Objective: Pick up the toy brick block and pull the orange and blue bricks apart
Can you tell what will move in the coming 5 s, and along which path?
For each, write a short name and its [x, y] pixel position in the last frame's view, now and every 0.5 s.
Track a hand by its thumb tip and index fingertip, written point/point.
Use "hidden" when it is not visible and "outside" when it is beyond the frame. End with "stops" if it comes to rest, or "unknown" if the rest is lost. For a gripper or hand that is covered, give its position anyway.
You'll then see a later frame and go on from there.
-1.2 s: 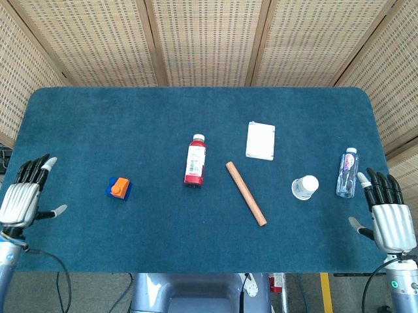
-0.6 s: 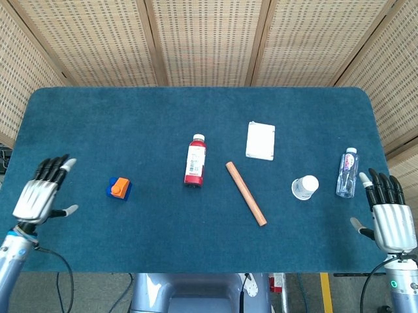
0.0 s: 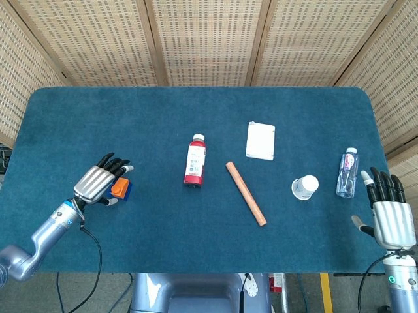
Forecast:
orange toy brick: [120, 188] [120, 188] [121, 186] [121, 184] [119, 176] [116, 161] [115, 152] [131, 150] [163, 153] [179, 156] [187, 158]
blue toy brick: [119, 189] [119, 189] [120, 188] [121, 187] [125, 180] [129, 164] [130, 155] [149, 153] [179, 157] [196, 160] [204, 160]
left robot hand: [117, 200]/[133, 168] [118, 199]/[134, 168] [118, 196]/[129, 174] [118, 194]/[126, 174] [115, 185]/[120, 169] [110, 170]/[111, 156] [110, 162]/[108, 149] [126, 160]/[126, 146] [156, 163]/[157, 149] [173, 164]/[174, 151] [181, 167]/[182, 154]
right robot hand: [353, 217]/[362, 171] [353, 217]/[363, 171] [352, 217]/[362, 171] [351, 217]/[361, 172] [350, 217]/[360, 172] [348, 217]/[358, 172] [336, 211]/[340, 166] [307, 198]/[301, 153] [275, 181]/[264, 137] [245, 183]/[227, 143] [224, 182]/[203, 146]

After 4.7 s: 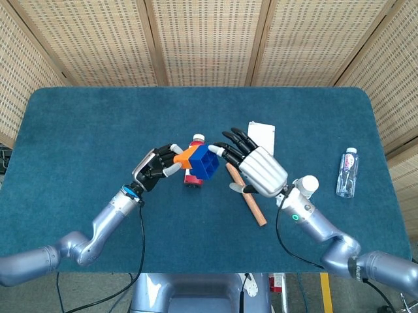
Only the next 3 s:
orange toy brick: [186, 158] [188, 158] [189, 161] [188, 161] [163, 148] [132, 150] [106, 150]
blue toy brick: [203, 162] [204, 159] [207, 163] [208, 163] [228, 155] [250, 161] [221, 179]
left robot hand: [180, 165]/[181, 152] [183, 168]/[183, 155] [184, 169]/[184, 157] [183, 170]/[184, 157] [156, 157]/[155, 145] [127, 159]/[125, 147] [108, 169]/[99, 129]
right robot hand: [231, 185]/[209, 147] [218, 179]/[198, 144] [217, 176]/[203, 150] [219, 175]/[206, 151] [240, 167]/[228, 144] [261, 171]/[248, 149] [276, 177]/[261, 140]

